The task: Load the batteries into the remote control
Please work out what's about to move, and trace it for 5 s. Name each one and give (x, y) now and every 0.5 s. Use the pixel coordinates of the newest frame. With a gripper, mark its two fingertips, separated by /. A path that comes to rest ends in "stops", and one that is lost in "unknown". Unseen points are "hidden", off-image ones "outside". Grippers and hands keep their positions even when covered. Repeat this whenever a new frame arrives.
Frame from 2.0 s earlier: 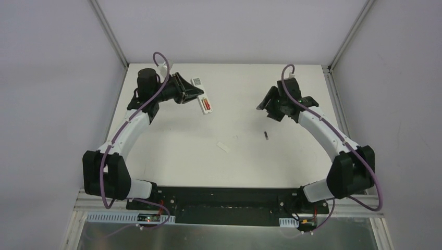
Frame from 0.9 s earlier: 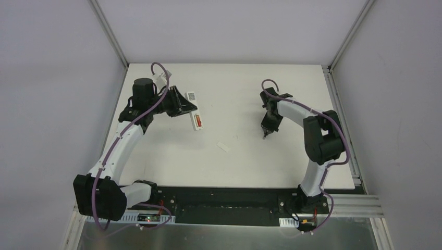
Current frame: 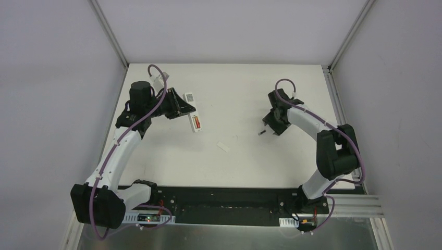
white remote control: (193, 112) (190, 111) (187, 110) (185, 109) (185, 109) (191, 109) (198, 109) (199, 104) (202, 99) stops
small dark battery: (262, 133) (262, 133) (262, 133) (262, 132) (262, 130) (243, 116) (220, 100) (212, 106) (206, 109) stops
robot's left gripper: (193, 109)/(195, 108) (190, 108)/(192, 107) (187, 106)/(189, 106) (186, 106)/(188, 105) (185, 106)/(187, 105) (186, 106)/(188, 105) (197, 106)/(199, 105) (200, 103)/(202, 102) (204, 95)/(205, 94) stops
robot's right gripper: (267, 125)/(274, 132) (256, 131)/(267, 126) (261, 135)/(269, 126) (260, 133)/(265, 126) (260, 129)/(261, 129) (246, 112)/(247, 112) (221, 99)/(221, 98) (209, 108)/(210, 108) (205, 107)/(206, 107) stops

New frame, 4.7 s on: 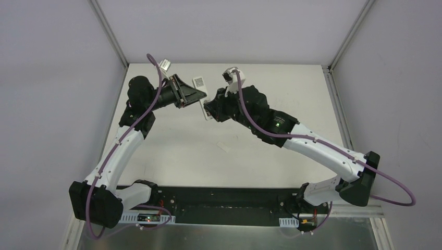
white remote control: (203, 98) (203, 99) (204, 98) (203, 97) (203, 96) (203, 95) (203, 94) (204, 91) (203, 89) stops
small dark battery: (207, 108) (207, 109) (207, 108) (207, 107) (207, 106) (208, 103) (207, 102) (208, 101) stops
robot's left gripper: (205, 94)/(206, 93) (206, 95)/(206, 93) (206, 94)/(207, 93) (206, 94)/(207, 92) (206, 93)/(207, 91) (206, 90)/(206, 88) (205, 90)/(206, 87) (205, 88)/(205, 86) (204, 84)/(205, 83) stops
robot's right gripper: (205, 106)/(206, 105) (206, 106)/(206, 105) (204, 107)/(208, 106) (206, 104)/(208, 103) (206, 100)/(207, 100) (207, 100)/(210, 99) (204, 99)/(215, 96) (223, 79)/(239, 89) (207, 84)/(216, 99) (204, 88)/(209, 99) (203, 89)/(207, 99)

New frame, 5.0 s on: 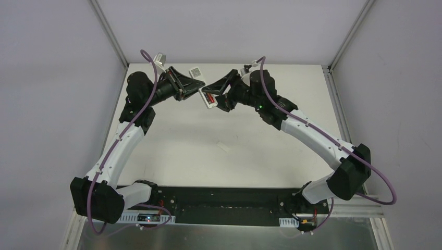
white remote control: (203, 88) (203, 88) (204, 86) (204, 84) (203, 83) (203, 84) (197, 91) (189, 100) (186, 107) (182, 113) (181, 115)
small dark battery: (208, 97) (208, 97) (209, 95) (209, 92) (208, 91) (208, 93) (202, 99) (194, 107) (190, 114) (187, 120) (186, 122)
robot's left gripper: (204, 84)/(204, 83) (204, 84)/(204, 83) (204, 82)/(204, 80) (205, 81)/(205, 78) (204, 80)/(204, 78) (204, 81)/(204, 79) (201, 82)/(201, 80) (189, 98)/(190, 96) (183, 111)/(184, 109) stops
robot's right gripper: (203, 89)/(207, 99) (203, 91)/(207, 99) (204, 89)/(206, 95) (205, 85)/(213, 95) (216, 81)/(224, 88) (207, 91)/(212, 94) (208, 88)/(217, 95) (220, 108)/(233, 111) (222, 149)/(234, 143) (222, 148)/(230, 143) (224, 153)/(231, 148)

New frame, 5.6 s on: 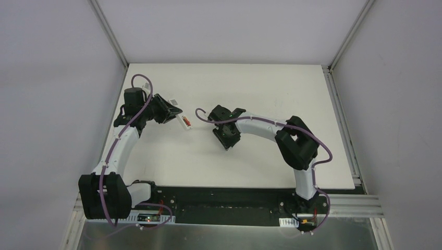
white remote control: (181, 115) (183, 116) (186, 118) (182, 119) (180, 119) (180, 119) (180, 120) (185, 123) (192, 128) (196, 126) (198, 121)
small dark battery: (186, 122) (188, 123) (191, 125) (187, 126) (185, 126) (185, 126) (185, 127) (189, 130) (194, 135) (198, 135) hidden
white battery cover: (227, 147) (226, 146) (225, 145) (225, 145) (225, 145) (225, 145) (225, 146) (225, 143) (223, 139) (219, 135) (211, 130)
robot's left gripper: (180, 112)/(181, 110) (180, 112)/(181, 110) (187, 116)/(188, 114) (181, 117)/(182, 115) (179, 117)/(181, 115) (179, 117)/(181, 115) (179, 117)/(181, 115) (184, 121)/(186, 119) (191, 126)/(193, 124) (197, 122)/(199, 121) (199, 118)/(201, 117)
robot's right gripper: (227, 149)/(231, 146) (226, 147)/(229, 145) (224, 140)/(232, 136) (221, 149)/(229, 143) (224, 146)/(227, 143) (222, 149)/(230, 144) (224, 147)/(228, 145) (224, 143)/(228, 141) (224, 140)/(228, 138) (219, 138)/(223, 137) (212, 134)/(216, 134)

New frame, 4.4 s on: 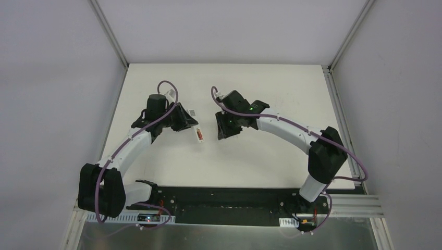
white remote control: (196, 126) (198, 122) (199, 117) (199, 117) (200, 117) (202, 118) (204, 120) stops
white battery cover: (220, 136) (212, 131) (205, 126) (205, 126) (204, 126) (206, 127) (207, 129) stops
robot's left gripper: (196, 123)/(198, 122) (199, 118)/(201, 117) (199, 115)/(201, 114) (200, 115)/(201, 113) (200, 115)/(202, 114) (203, 116)/(205, 115) (205, 116)/(207, 115) stops
robot's right gripper: (219, 138)/(224, 136) (212, 134)/(217, 134) (207, 133)/(212, 133) (207, 133)/(211, 133) (206, 133)/(211, 132) (206, 134)/(211, 133) (208, 135)/(212, 133) (210, 135)/(213, 133) (210, 135)/(213, 133) (212, 133)/(215, 132) (213, 129)/(218, 128)

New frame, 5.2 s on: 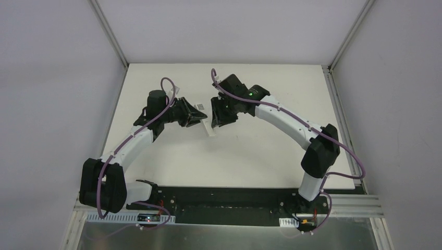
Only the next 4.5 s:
white remote control: (206, 120) (204, 113) (200, 108) (192, 114) (190, 114) stops
small dark battery: hidden hidden (205, 114) (198, 121) (195, 122) stops
white battery cover: (210, 129) (224, 134) (237, 137) (236, 131) (236, 131) (237, 132) (241, 131) (242, 130) (241, 128) (240, 126)
robot's left gripper: (206, 117)/(207, 116) (207, 106)/(208, 104) (198, 106)/(199, 104) (191, 112)/(192, 110) (190, 111)/(191, 110) stops
robot's right gripper: (213, 126)/(218, 125) (214, 111)/(228, 118) (221, 112)/(235, 119) (233, 135)/(248, 133) (233, 133)/(242, 129) (236, 134)/(240, 132) (240, 129)/(246, 128) (240, 129)/(247, 127) (241, 127)/(246, 126) (239, 122)/(243, 121)

